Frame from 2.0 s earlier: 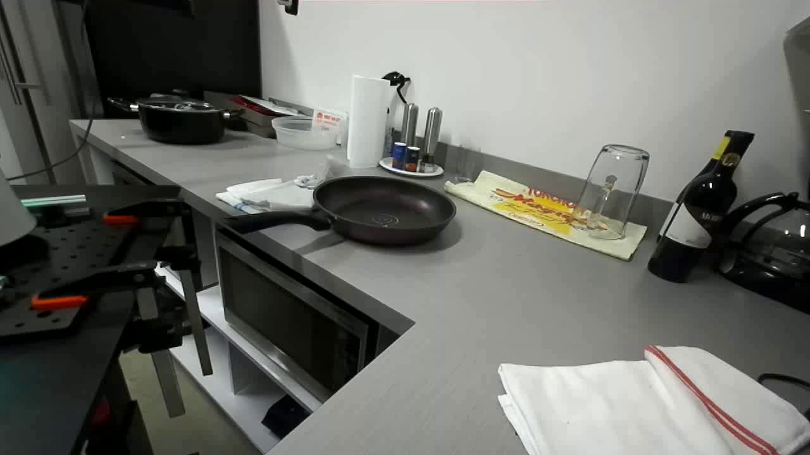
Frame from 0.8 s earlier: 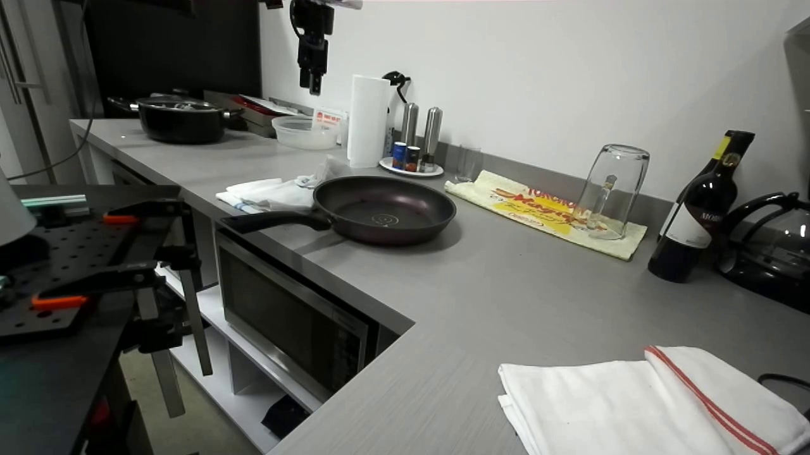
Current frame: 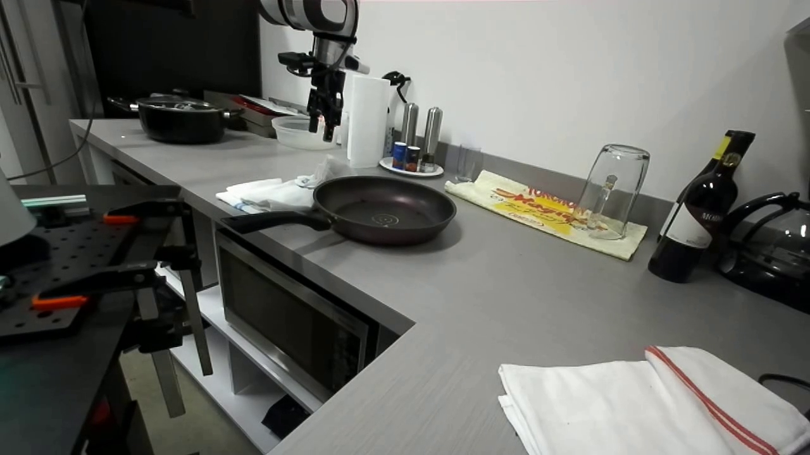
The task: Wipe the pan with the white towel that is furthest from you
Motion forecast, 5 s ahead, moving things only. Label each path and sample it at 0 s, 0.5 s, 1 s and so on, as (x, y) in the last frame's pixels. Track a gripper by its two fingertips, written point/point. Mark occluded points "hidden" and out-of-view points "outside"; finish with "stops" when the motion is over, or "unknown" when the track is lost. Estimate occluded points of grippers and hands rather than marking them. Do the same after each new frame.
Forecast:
white paper towel: (332, 174) (332, 174) (332, 174) (332, 174) (332, 174) (332, 174) (331, 174) (331, 174) (330, 174) (333, 159) (348, 130)
gripper: (327, 142)/(314, 133) (331, 155)/(315, 148) (338, 158)/(321, 153) (334, 160)/(317, 155) (330, 172)/(313, 165) (329, 173)/(313, 166) (323, 181)/(309, 173) (317, 186)/(311, 181) (316, 183)/(315, 182) (322, 151)/(321, 150) (336, 116)/(335, 115)

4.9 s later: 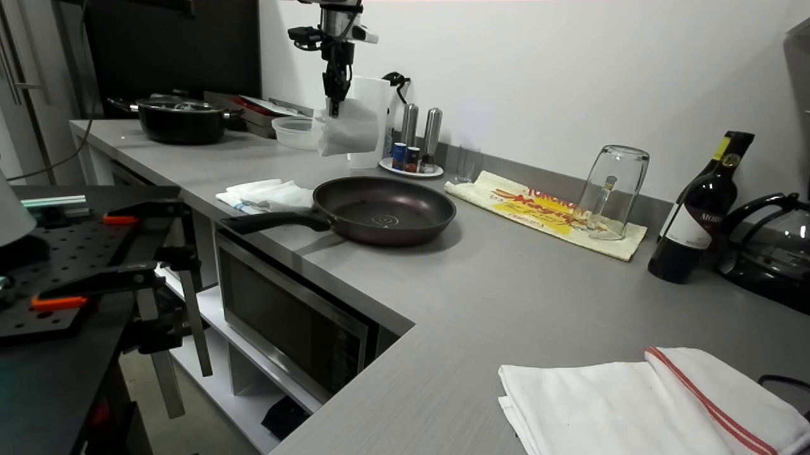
white paper towel: (347, 129) (359, 135) (356, 149) (345, 169) (344, 186) (350, 195) (352, 200) (358, 203) (364, 207) (387, 212) (408, 214)
gripper: (335, 117)/(333, 117) (343, 121)/(342, 121) (341, 137)/(340, 136) (330, 156)/(330, 154) (328, 177)/(328, 176) (333, 190)/(333, 189) (335, 200)/(335, 198) (338, 208)/(338, 206) (350, 217)/(349, 216) (375, 226)/(374, 225) (402, 235)/(401, 234)

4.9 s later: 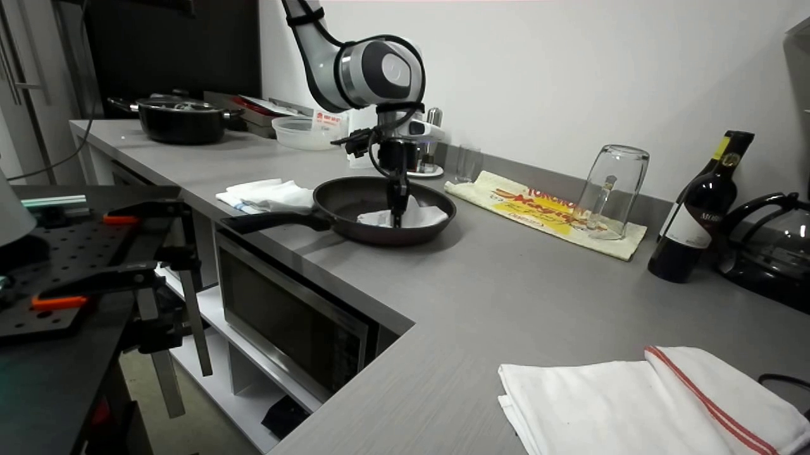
white paper towel: (404, 215) (421, 211) (416, 193) (388, 157) (359, 139) (331, 139) (329, 153) (337, 164) (334, 171) (328, 174) (328, 174)
gripper: (396, 233)/(396, 233) (421, 227)/(419, 227) (411, 187)/(409, 188) (375, 136)/(374, 136) (339, 108)/(339, 108) (314, 109)/(314, 109) (320, 142)/(320, 141) (333, 159)/(333, 158) (323, 160)/(325, 156) (306, 141)/(307, 132) (302, 112)/(302, 103)

